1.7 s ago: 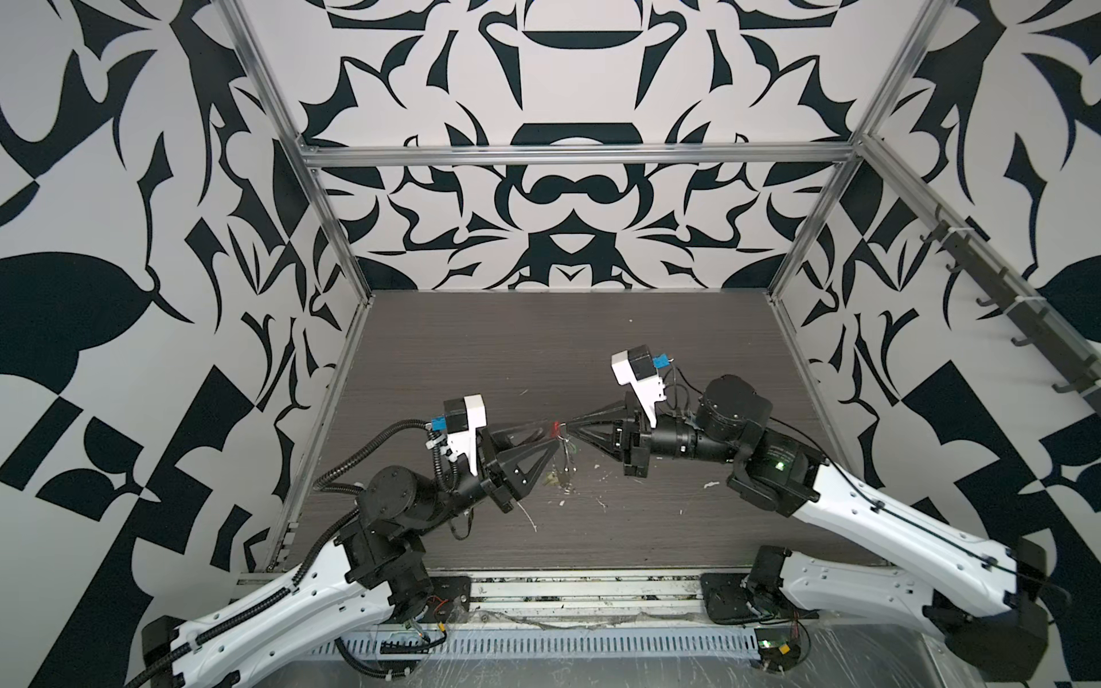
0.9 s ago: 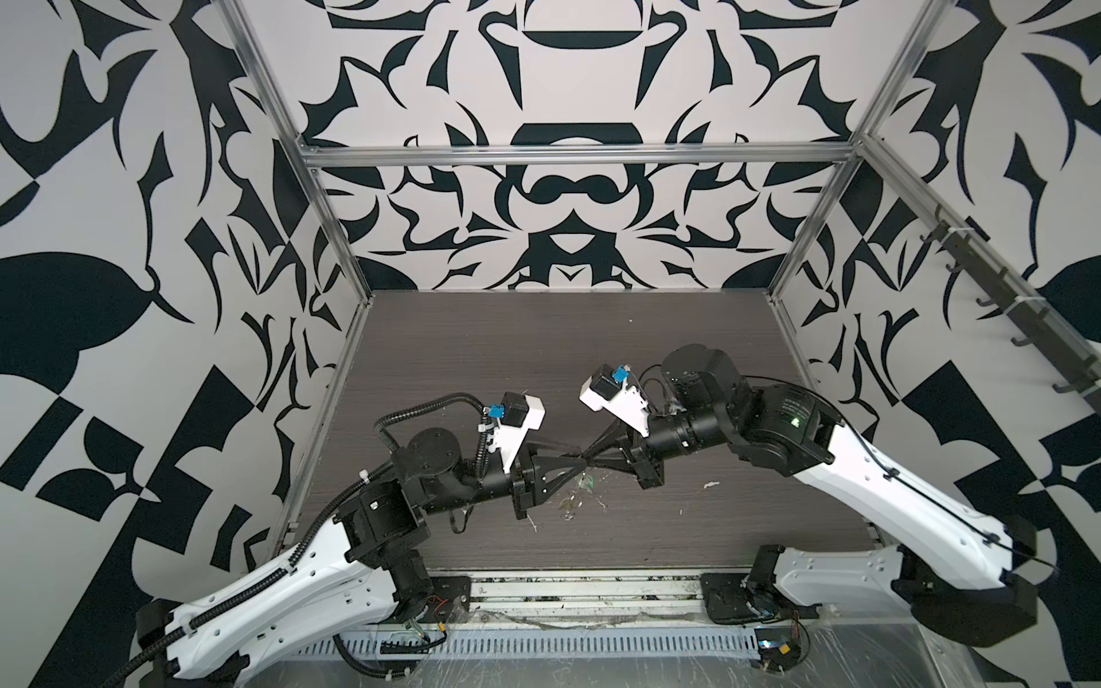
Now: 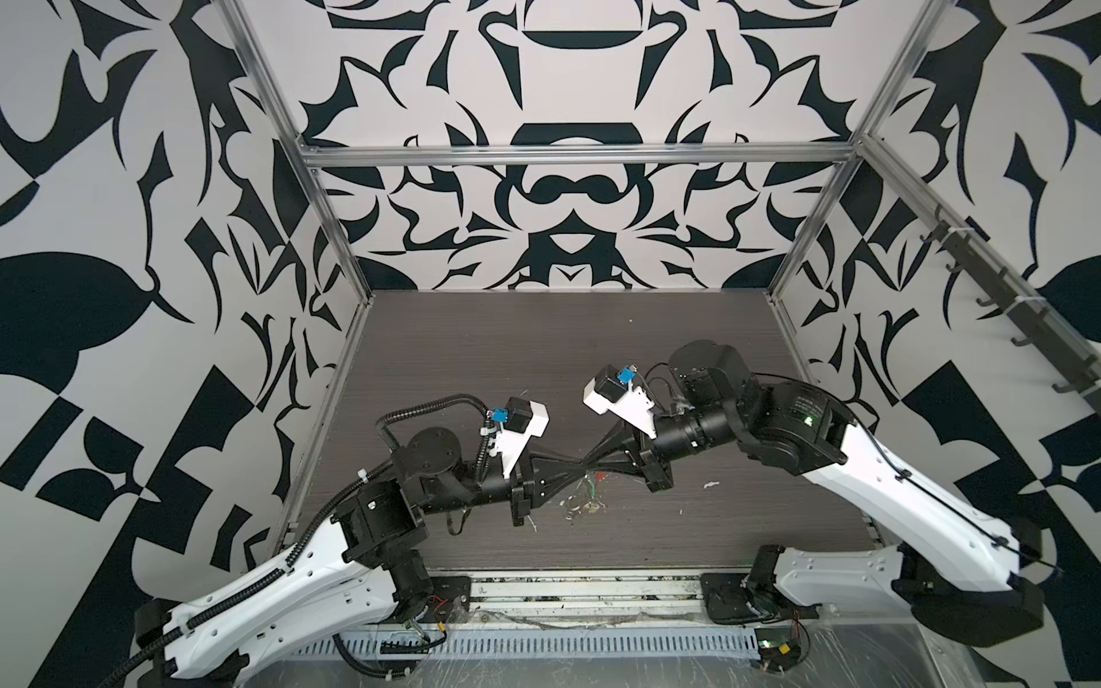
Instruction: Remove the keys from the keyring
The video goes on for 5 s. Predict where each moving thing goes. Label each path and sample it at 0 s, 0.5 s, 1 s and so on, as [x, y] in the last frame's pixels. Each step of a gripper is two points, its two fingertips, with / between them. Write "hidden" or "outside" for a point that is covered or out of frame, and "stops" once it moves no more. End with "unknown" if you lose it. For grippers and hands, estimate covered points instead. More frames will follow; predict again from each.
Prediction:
keyring with colored keys: [592, 488] [583, 474] [574, 459] [565, 445] [568, 451] [583, 462] [586, 473] [585, 485] [591, 486] [575, 478] [565, 459]
robot's left gripper: [582, 464]/[584, 468] [578, 453]/[578, 453] [558, 423]/[559, 423] [557, 418]/[557, 418] [555, 418]/[555, 418] [533, 417]/[541, 433] [565, 435]/[574, 450] [576, 449]/[581, 458] [582, 457]/[585, 464] [581, 454]/[581, 454] [559, 429]/[559, 429]
robot's right gripper: [587, 464]/[587, 464] [590, 457]/[592, 438] [576, 424]/[578, 409] [566, 414]/[567, 405] [562, 416]/[562, 411] [570, 423]/[570, 423] [581, 450]/[581, 450] [590, 458]/[590, 458] [590, 458]/[590, 458] [582, 455]/[583, 450] [587, 441]/[590, 424]

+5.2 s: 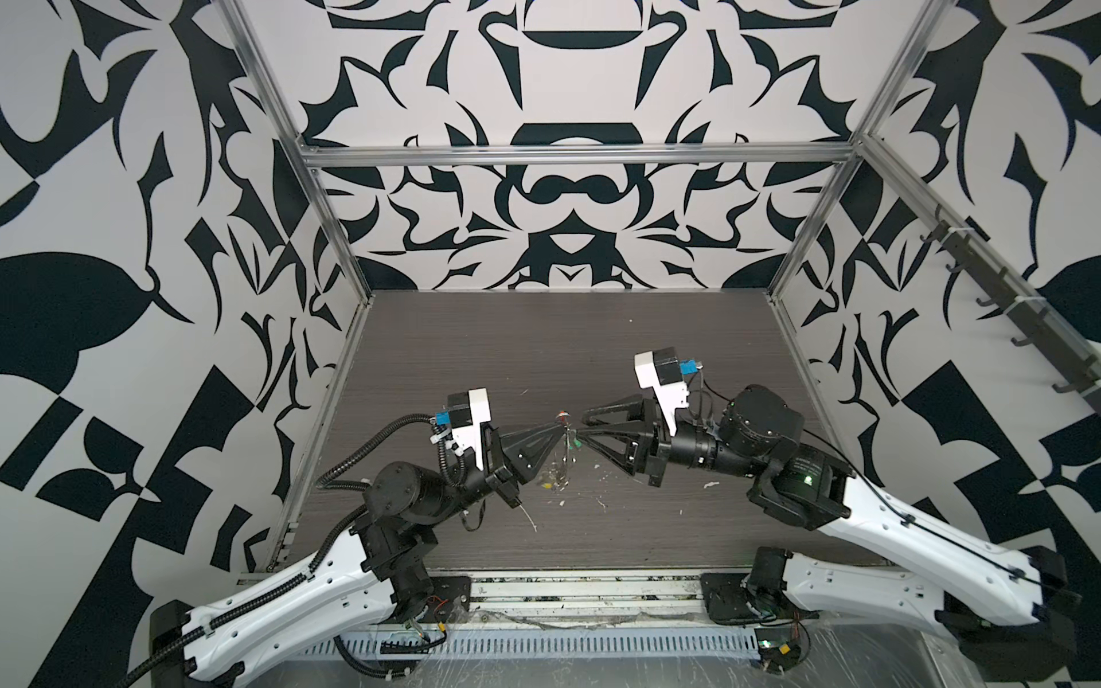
keyring with colored keys: [564, 451] [559, 452] [561, 454] [568, 458] [574, 464] [594, 470] [580, 488] [581, 485] [588, 476] [554, 447] [556, 458]
robot's left gripper: [561, 425]/[561, 425] [562, 425]/[562, 425] [558, 428]/[558, 428] [562, 431]/[562, 431] [562, 432]/[562, 434] [553, 432]/[558, 448] [580, 450]/[583, 458] [584, 452]/[586, 458] [578, 449]/[578, 449] [552, 425]/[552, 425] [553, 426]/[553, 426]
robot's right gripper: [578, 431]/[581, 416] [571, 419]/[573, 410] [579, 425]/[582, 409] [566, 429]/[568, 422] [570, 426]/[570, 426] [590, 445]/[590, 445] [588, 460]/[588, 460] [589, 457]/[589, 457] [584, 451]/[587, 438] [581, 461]/[588, 435] [571, 469]/[580, 439]

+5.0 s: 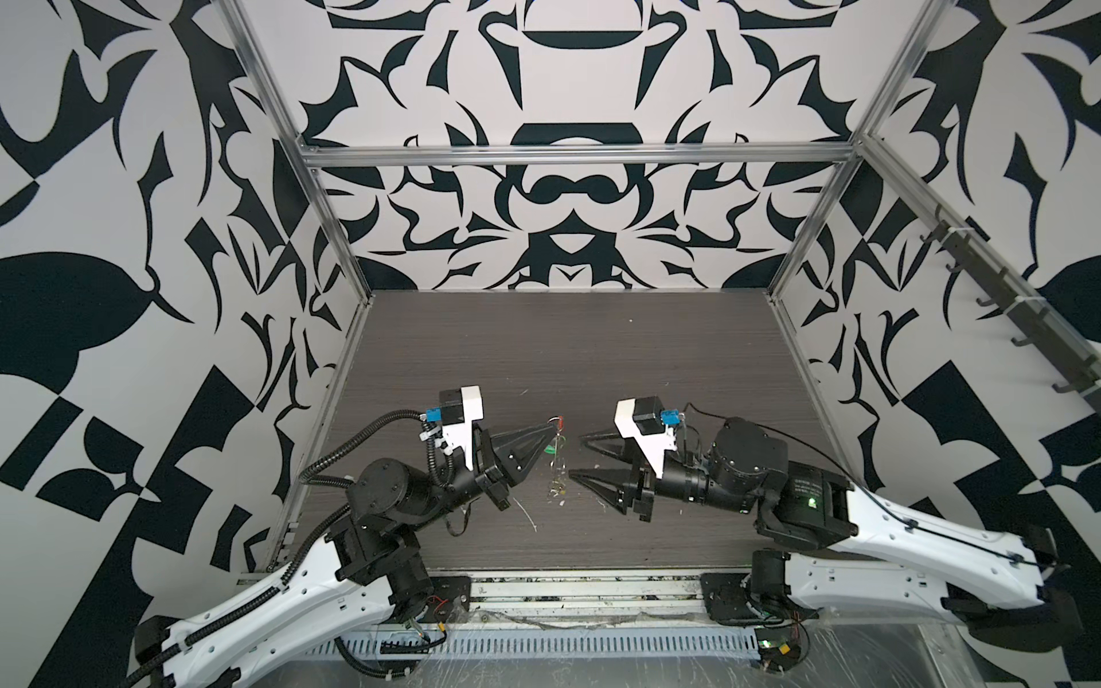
keyring with colored keys: [556, 458] [563, 441] [560, 441] [567, 449] [574, 450] [581, 450] [584, 454] [569, 473] [575, 478] [563, 490] [582, 477]
robot's left gripper: [553, 426]/[553, 426] [562, 418]/[562, 418] [557, 415]/[557, 415] [560, 428]/[560, 428] [561, 431]/[561, 431] [577, 436]/[577, 436] [584, 429]/[584, 429] [565, 449]/[565, 449] [569, 461]/[569, 461] stops
robot's right gripper: [571, 469]/[580, 439] [579, 454]/[595, 427] [587, 451]/[603, 428] [577, 458]/[591, 435] [576, 454]/[590, 431] [595, 451]/[608, 428] [617, 459]/[629, 435] [590, 475]/[602, 448] [574, 482]/[585, 452] [567, 482]/[576, 455] [578, 465]/[578, 465]

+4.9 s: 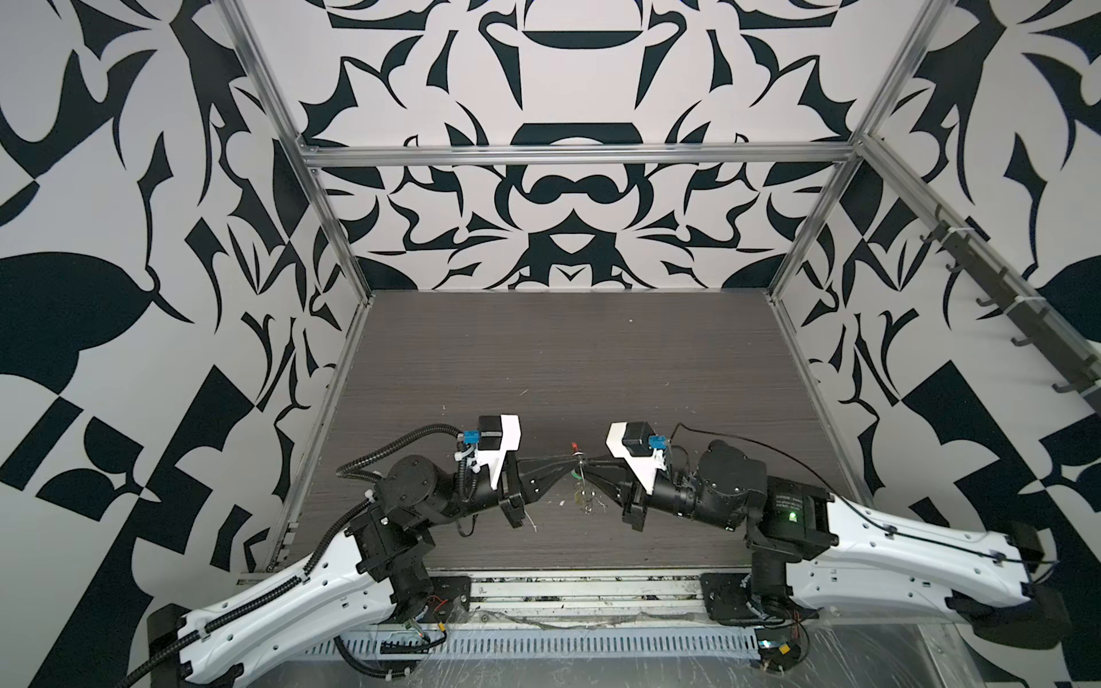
keyring with colored keys: [583, 478] [577, 468] [576, 459] [575, 452] [576, 444] [573, 443] [570, 441] [566, 438] [563, 438] [567, 436] [575, 441]
robot's left gripper: [576, 459]/[576, 459] [572, 448]/[572, 448] [568, 439]/[568, 439] [564, 431]/[564, 431] [565, 418]/[565, 418] [562, 412]/[562, 412] [560, 411]/[560, 411] [552, 411]/[552, 411] [551, 411]/[551, 411] [555, 412]/[555, 412] [563, 420]/[563, 420]
robot's right gripper: [576, 467]/[578, 463] [584, 460]/[585, 459] [587, 444]/[587, 443] [585, 442]/[586, 441] [583, 436]/[584, 435] [583, 433]/[584, 433] [582, 436]/[582, 435] [567, 440]/[567, 439] [566, 439]/[566, 439] [573, 436]/[573, 435] [588, 427]/[588, 427]

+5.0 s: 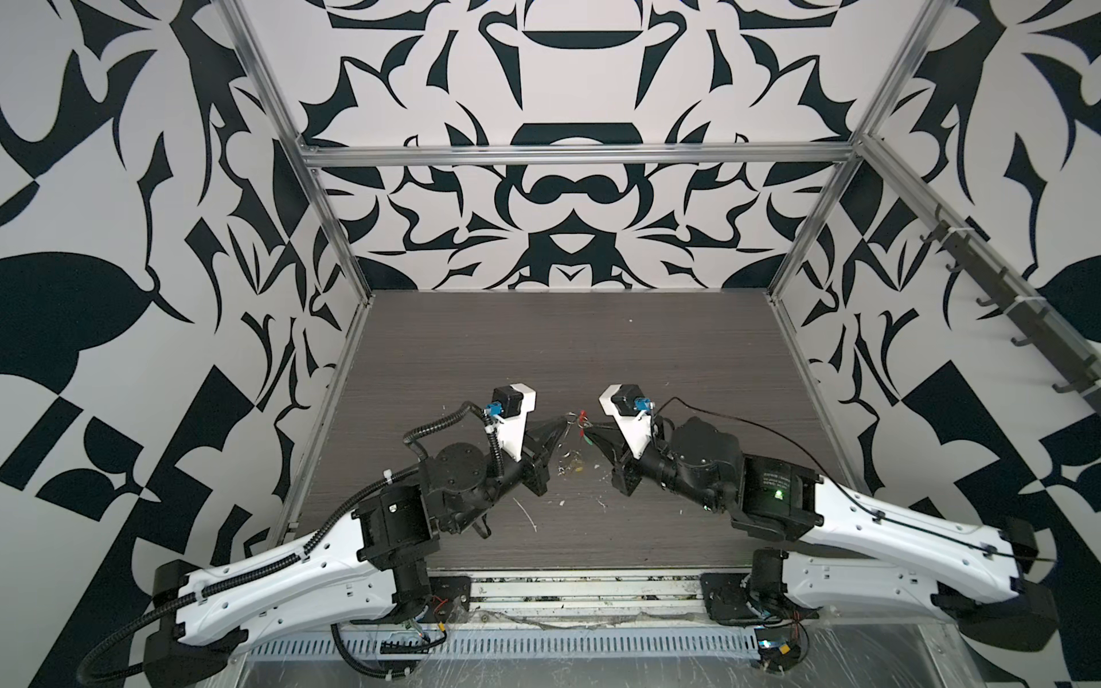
keyring with colored keys: [575, 440] [577, 444] [578, 446] [578, 448] [578, 453] [578, 455] [579, 458] [576, 461] [578, 459] [587, 456] [587, 471]
robot's left gripper: [563, 419]/[563, 419] [564, 422]/[564, 422] [566, 424]/[566, 424] [566, 426]/[566, 426] [569, 429]/[569, 429] [571, 432]/[571, 432] [574, 437]/[574, 437] [566, 437]/[566, 437] [567, 437]/[567, 437] [576, 435]/[576, 435] [582, 439]/[582, 439]
robot's right gripper: [587, 427]/[588, 426] [587, 435]/[587, 434] [587, 441]/[587, 440] [589, 433]/[589, 432] [583, 432]/[583, 432] [585, 434]/[585, 433] [584, 434]/[584, 433] [580, 439]/[580, 439] [586, 449]/[587, 448] [600, 467]/[613, 435] [584, 447]/[592, 429]

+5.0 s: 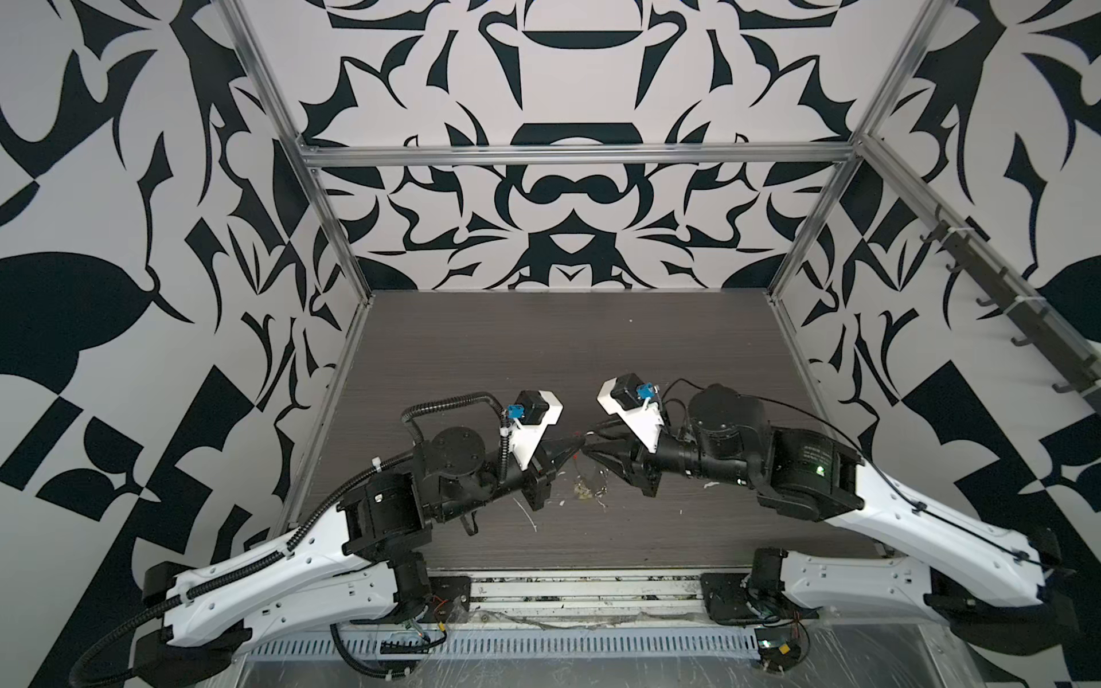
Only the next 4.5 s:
robot's left gripper: [582, 439]/[582, 439] [582, 439]/[582, 439] [561, 425]/[570, 436] [571, 434]/[580, 449] [574, 433]/[580, 445] stops

